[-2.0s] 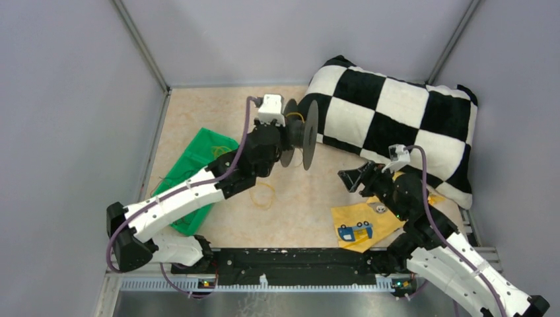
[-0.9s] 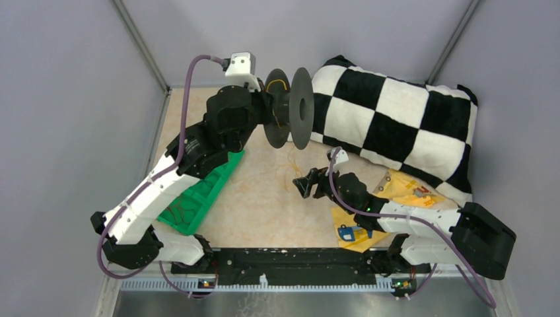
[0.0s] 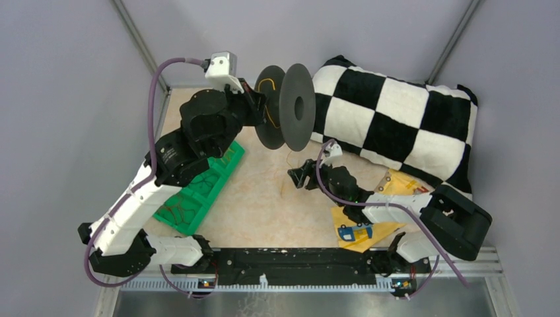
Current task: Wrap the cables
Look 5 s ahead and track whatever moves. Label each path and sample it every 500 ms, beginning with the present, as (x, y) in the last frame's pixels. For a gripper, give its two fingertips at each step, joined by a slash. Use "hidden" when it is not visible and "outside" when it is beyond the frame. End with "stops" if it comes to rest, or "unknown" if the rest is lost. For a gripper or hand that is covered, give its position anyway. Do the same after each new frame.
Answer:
dark grey spool: (285, 107) (282, 103) (262, 95) (253, 91) (238, 83) (254, 88) (268, 92) (272, 91) (266, 90) (267, 98) (297, 154)
thin yellow cable: (283, 140) (277, 134) (270, 128) (282, 129) (279, 128) (270, 149) (262, 155) (276, 144) (276, 133) (285, 127) (326, 145)
robot's left gripper: (265, 95)/(265, 95) (260, 91)/(260, 91) (238, 85)/(238, 85) (229, 83)/(229, 83) (213, 74)/(213, 74) (237, 79)/(237, 79) (251, 78)/(251, 78) (248, 72)/(248, 72) (244, 76)/(244, 76) (242, 79)/(242, 79) (292, 134)/(292, 134)
robot's right gripper: (289, 170)/(302, 167) (288, 158)/(298, 158) (305, 155)/(319, 160) (337, 148)/(354, 159) (348, 159)/(368, 168) (347, 179)/(368, 185) (323, 173)/(339, 170) (281, 178)/(296, 163) (298, 159)/(300, 158) (315, 158)/(315, 158) (367, 145)/(367, 145)

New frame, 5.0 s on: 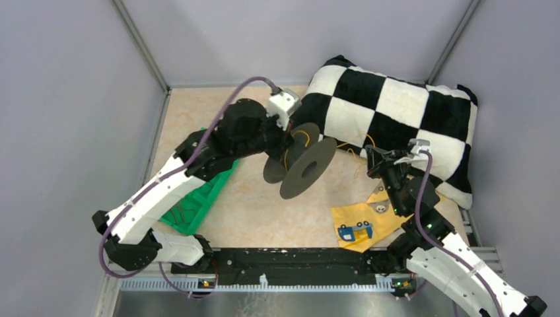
dark grey spool: (300, 161) (299, 175) (297, 178) (296, 172) (297, 151) (302, 143) (310, 135) (306, 144) (303, 124) (297, 99) (292, 94)
thin yellow cable: (330, 148) (332, 158) (326, 164) (319, 166) (310, 161) (305, 169) (308, 166) (303, 164) (297, 144) (292, 137) (287, 131)
robot's left gripper: (294, 140)/(294, 140) (295, 166)/(295, 166) (300, 173)/(300, 173) (298, 153)/(298, 153) (283, 138)/(283, 138) (290, 136)/(290, 136) (297, 121)/(297, 121) (295, 131)/(295, 131) (289, 110)/(289, 110) (280, 86)/(280, 86) (271, 81)/(271, 81)
robot's right gripper: (368, 145)/(368, 145) (378, 149)/(378, 149) (352, 149)/(352, 149) (326, 165)/(326, 165) (317, 172)/(317, 172) (301, 181)/(301, 180) (299, 191)/(299, 191) (300, 190)/(308, 187) (318, 193)/(330, 184) (320, 204)/(333, 198) (314, 192)/(328, 189)

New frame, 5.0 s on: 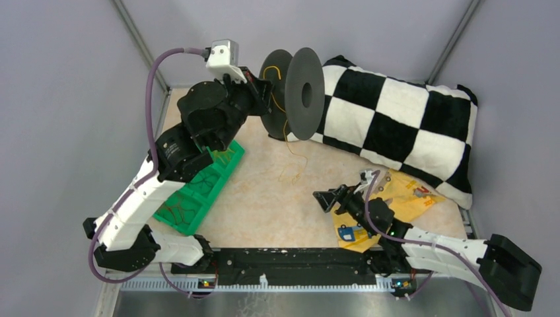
dark grey spool: (292, 94) (294, 86) (295, 86) (292, 85) (281, 81) (248, 77) (238, 102) (277, 179) (275, 202) (283, 189) (296, 170)
thin yellow cable: (287, 131) (284, 131) (285, 128) (282, 126) (278, 124) (275, 130) (272, 146) (325, 154) (332, 148) (329, 137) (333, 129)
robot's left gripper: (271, 81)/(271, 81) (272, 72)/(272, 72) (272, 72)/(272, 72) (267, 71)/(267, 71) (258, 69)/(258, 69) (198, 60)/(198, 60) (230, 87)/(230, 87) (271, 165)/(271, 165) (276, 189)/(276, 189) (288, 171)/(288, 171) (294, 154)/(294, 154)
robot's right gripper: (315, 192)/(328, 189) (297, 190)/(309, 181) (283, 190)/(293, 181) (284, 184)/(296, 176) (294, 180)/(294, 180) (336, 169)/(337, 169) (345, 135)/(346, 135) (378, 140)/(378, 140) (389, 86)/(390, 87) (388, 75)/(388, 75) (386, 79)/(386, 79)

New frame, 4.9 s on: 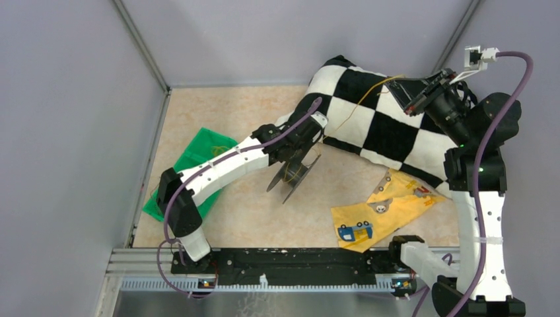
dark grey spool: (294, 173) (304, 165) (315, 156) (316, 142) (317, 125) (302, 93) (294, 93) (293, 119) (284, 164) (279, 189) (294, 197)
thin yellow cable: (333, 132) (335, 121) (341, 114) (338, 123) (333, 133) (314, 125) (300, 127) (312, 138) (316, 161) (325, 163) (318, 164)
robot's left gripper: (295, 155)/(295, 155) (296, 146)/(296, 146) (301, 137)/(301, 137) (300, 130)/(300, 130) (299, 124)/(299, 124) (286, 87)/(286, 87) (270, 83)/(270, 83) (278, 103)/(278, 103) (273, 137)/(273, 137) (272, 168)/(272, 168) (296, 182)/(296, 182)
robot's right gripper: (385, 78)/(385, 78) (385, 76)/(385, 76) (381, 82)/(381, 82) (375, 112)/(375, 112) (369, 129)/(369, 129) (341, 154)/(341, 154) (345, 154)/(345, 154) (355, 153)/(355, 153) (371, 147)/(371, 147) (374, 133)/(374, 133) (358, 121)/(358, 121)

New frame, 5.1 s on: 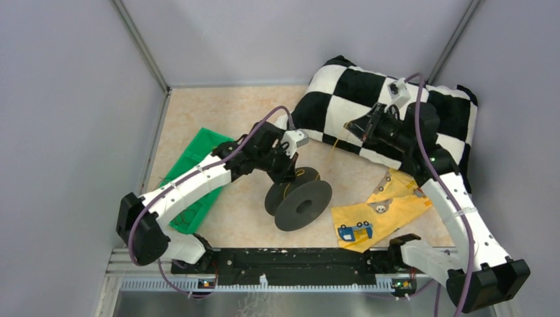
dark grey spool: (298, 199) (308, 187) (303, 171) (295, 163) (297, 156) (307, 143) (311, 144) (313, 144) (314, 145) (310, 144) (309, 141)
thin yellow cable: (317, 165) (307, 171) (301, 170) (295, 165) (296, 158) (304, 149) (306, 156) (307, 160) (308, 164) (306, 162) (306, 157)
robot's left gripper: (296, 181)/(296, 181) (303, 169)/(303, 169) (298, 155)/(298, 155) (283, 151)/(283, 151) (284, 143)/(284, 143) (289, 133)/(289, 133) (292, 134)/(292, 134) (295, 133)/(295, 133) (294, 132)/(294, 132) (294, 147)/(294, 147) (288, 150)/(288, 150)
robot's right gripper: (345, 124)/(346, 124) (311, 155)/(311, 155) (299, 176)/(300, 176) (295, 169)/(296, 169) (285, 181)/(285, 181) (303, 185)/(303, 185) (320, 179)/(320, 178) (338, 177)/(343, 176) (348, 175)/(356, 175) (362, 176)/(373, 178) (353, 177)/(366, 180)

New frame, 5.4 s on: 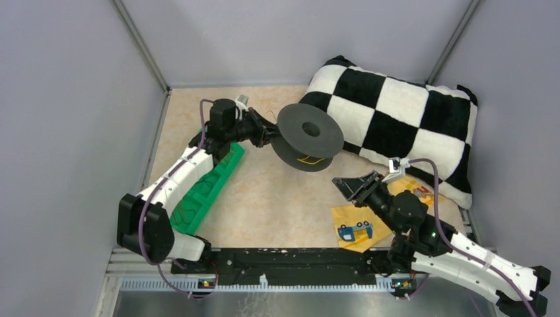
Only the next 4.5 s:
dark grey spool: (307, 137) (307, 135) (305, 135) (305, 135) (304, 135) (302, 139) (301, 147) (298, 166) (301, 189) (306, 205)
thin yellow cable: (307, 153) (307, 152) (306, 152) (305, 152) (304, 153) (306, 151) (308, 151) (303, 158) (304, 183) (309, 200)
robot's left gripper: (287, 132)/(287, 132) (287, 129)/(287, 129) (285, 130)/(285, 130) (285, 130)/(285, 130) (284, 131)/(284, 131) (281, 132)/(281, 132) (283, 137)/(283, 137) (285, 150)/(285, 150) (295, 168)/(295, 168) (310, 189)/(310, 189)
robot's right gripper: (334, 178)/(338, 179) (326, 167)/(329, 168) (321, 162)/(325, 163) (318, 157)/(320, 158) (316, 155)/(317, 155) (326, 153)/(326, 153) (340, 145)/(340, 145) (327, 147)/(327, 147) (316, 172)/(316, 172) (319, 200)/(319, 200)

